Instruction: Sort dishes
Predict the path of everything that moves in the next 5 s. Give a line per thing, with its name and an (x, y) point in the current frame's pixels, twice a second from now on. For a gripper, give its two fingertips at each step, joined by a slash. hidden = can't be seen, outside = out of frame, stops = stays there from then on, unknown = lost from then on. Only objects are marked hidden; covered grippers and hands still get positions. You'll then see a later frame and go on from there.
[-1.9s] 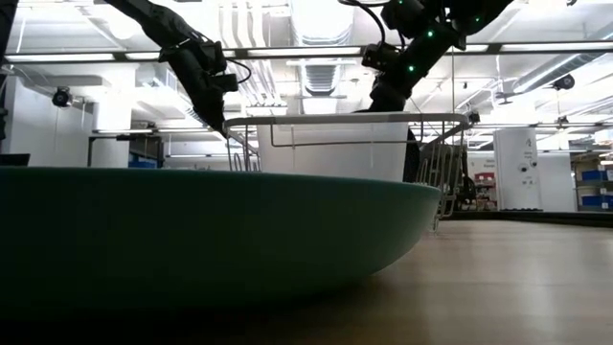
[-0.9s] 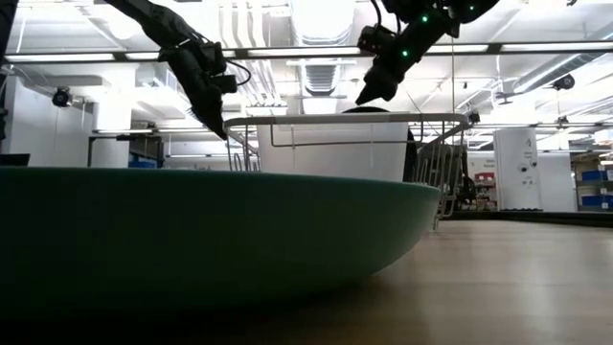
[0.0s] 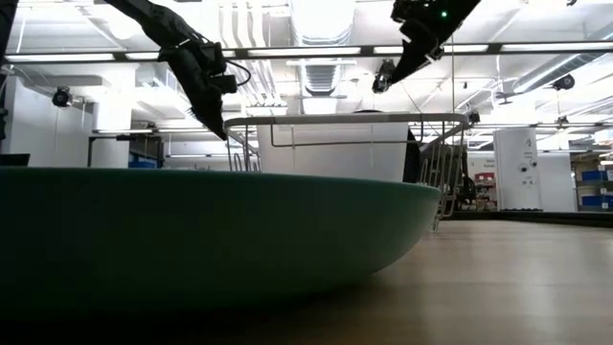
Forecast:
large green plate: (187, 240) (187, 240) (187, 240) (187, 240) (187, 240) (187, 240) (187, 240) (187, 240) (187, 240) (193, 239) (204, 238)
robot's left gripper: (227, 141)/(227, 139) (227, 141)/(227, 139) (227, 141)/(227, 139) (227, 140)/(228, 138) (238, 97)/(234, 86) (242, 76)/(232, 56) (205, 60)/(191, 30) (137, 88)/(103, 45) (85, 100)/(11, 39) (69, 199)/outside (124, 209)/(86, 210)
robot's right gripper: (392, 82)/(393, 82) (399, 115)/(399, 115) (393, 126)/(393, 126) (388, 100)/(388, 100) (381, 87)/(381, 87) (385, 72)/(385, 72) (414, 48)/(414, 48) (424, 48)/(424, 48) (392, 65)/(392, 65) (326, 98)/(326, 99) (320, 129)/(324, 141)

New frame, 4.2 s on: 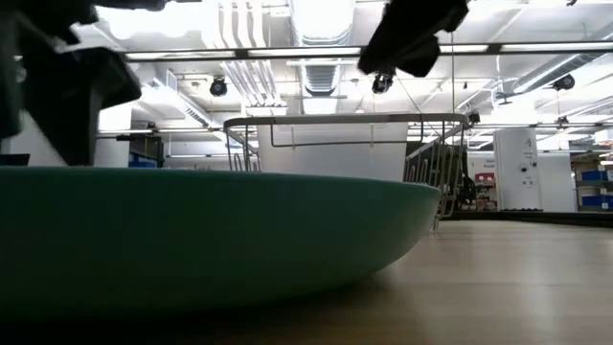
large green plate: (187, 240) (198, 239) (208, 238) (217, 237) (230, 236) (246, 234) (250, 234) (247, 234) (240, 234) stops
robot's left gripper: (71, 150)/outside (83, 216)/(17, 212) (129, 220)/(93, 229) (138, 231)/(106, 244) (159, 227)/(133, 243) (184, 223)/(165, 243) (195, 214)/(179, 235) (188, 191)/(172, 211) (165, 164)/(142, 180) (126, 195)/(92, 210) (127, 217)/(92, 234)
robot's right gripper: (362, 69)/(362, 69) (311, 109)/(312, 114) (326, 135)/(332, 151) (358, 177)/(352, 185) (345, 197)/(347, 205) (339, 199)/(345, 206) (342, 207)/(343, 207) (342, 199)/(342, 199) (348, 181)/(348, 181) (361, 191)/(361, 191) (358, 195)/(359, 196)

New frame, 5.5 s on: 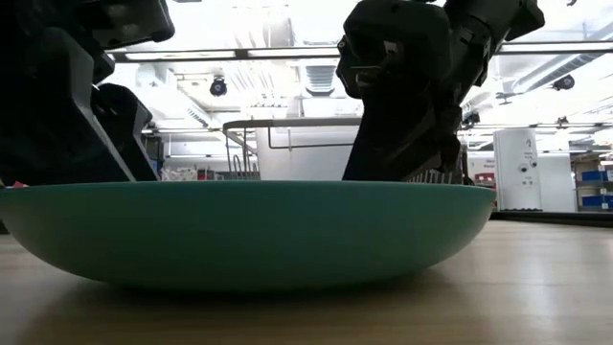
large green plate: (243, 234) (228, 234) (218, 234) (217, 234) (213, 234) (203, 234) stops
floral patterned plate: hidden hidden hidden (154, 187) (158, 163) (138, 159) (120, 166) (132, 158) (155, 139) (181, 118) (208, 98)
robot's left gripper: (148, 235)/(120, 248) (163, 235)/(143, 251) (135, 135)/(102, 118) (38, 152)/(46, 124) (33, 191)/(58, 161) (72, 176)/(90, 153) (104, 138)/(111, 129) (117, 125)/(122, 119) (138, 101)/(140, 97) (175, 32)/(176, 28) (194, 7)/(195, 4)
robot's right gripper: (347, 188)/(359, 201) (340, 193)/(349, 203) (342, 196)/(345, 200) (342, 196)/(342, 196) (329, 210)/(329, 210) (318, 218)/(318, 218) (316, 215)/(316, 215) (352, 189)/(352, 190) (343, 103)/(343, 124) (317, 80)/(314, 115) (306, 68)/(302, 84)

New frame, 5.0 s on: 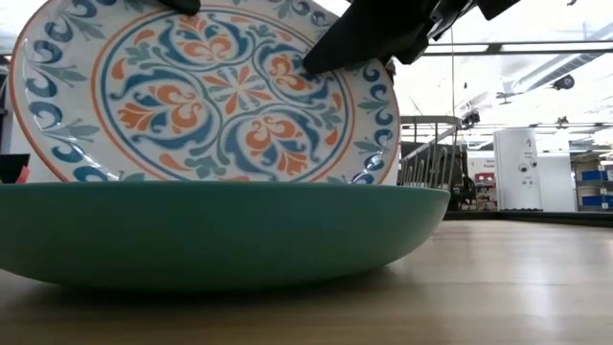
floral patterned plate: (208, 98) (198, 94) (235, 81) (269, 79) (304, 76) (338, 73) (343, 93) (347, 113) (350, 131) (352, 146) (347, 154)
robot's left gripper: (194, 7)/(195, 4) (184, 8)/outside (160, 1)/outside (137, 1)/outside outside/(175, 12) (176, 45)/(187, 61) (176, 48)/(190, 67) (174, 48)/(188, 68) (174, 64)/(183, 82) (218, 77)/(223, 89) (226, 93)/(232, 99)
robot's right gripper: (306, 68)/(302, 84) (303, 75)/(302, 78) (320, 62)/(320, 64) (361, 18)/(360, 20) (387, 17)/(387, 17) (367, 66)/(367, 66) (368, 90)/(368, 90) (374, 108)/(374, 108) (374, 109)/(374, 109) (374, 128)/(375, 128) (367, 139)/(367, 139)

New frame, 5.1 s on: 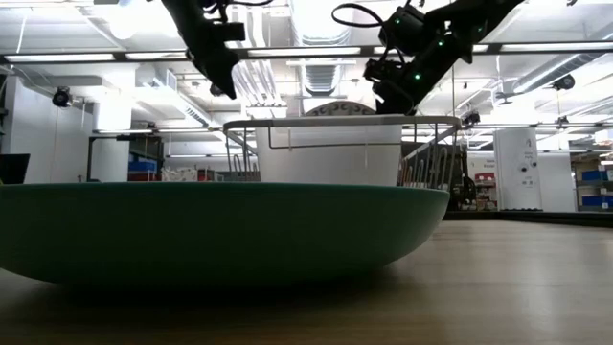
large green plate: (201, 234) (201, 234) (201, 234) (201, 234) (201, 234) (201, 234) (201, 234) (201, 234) (201, 234) (207, 228) (221, 221)
floral patterned plate: (346, 155) (338, 161) (335, 166) hidden hidden hidden hidden hidden hidden hidden hidden
robot's left gripper: (228, 94)/(235, 99) (228, 99)/(234, 105) (226, 105)/(232, 111) (229, 106)/(235, 111) (239, 109)/(241, 108) (203, 114)/(199, 97) (147, 119)/(119, 89) (127, 111)/(95, 87) (106, 142)/(69, 112) (81, 197)/(30, 177) (99, 249)/(43, 255)
robot's right gripper: (365, 139)/(365, 139) (356, 148)/(356, 148) (357, 146)/(358, 146) (365, 139)/(367, 140) (384, 124)/(387, 126) (411, 89)/(412, 94) (426, 52)/(425, 60) (419, 66)/(419, 79) (379, 101)/(387, 123) (337, 130)/(354, 154) (331, 170)/(352, 187)

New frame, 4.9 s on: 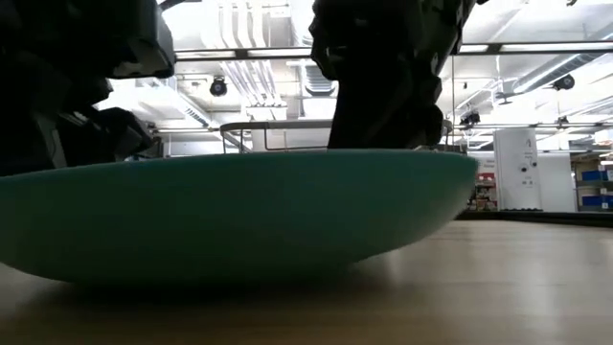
large green plate: (217, 218) (234, 236) (203, 236) (175, 238) (173, 239) (182, 240) (199, 240) (213, 240) (218, 240) (229, 234) (220, 235)
dark blue glazed plate: hidden hidden hidden hidden hidden (196, 209) hidden hidden hidden (201, 139) (199, 175)
robot's left gripper: (95, 249)/(39, 253) (106, 247)/(55, 252) (126, 240)/(85, 245) (137, 232)/(102, 236) (156, 188)/(124, 188) (157, 171)/(123, 163) (115, 207)/(67, 205) (91, 223)/(35, 218) (79, 250)/(21, 248) (101, 257)/(55, 258) (119, 248)/(83, 250)
robot's right gripper: (331, 165)/(352, 183) (337, 206)/(358, 218) (313, 227)/(329, 237) (308, 218)/(313, 221) (306, 185)/(309, 187) (315, 187)/(315, 187) (315, 190)/(317, 192) (311, 188)/(319, 196) (356, 181)/(371, 199) (317, 190)/(348, 226) (293, 219)/(311, 237)

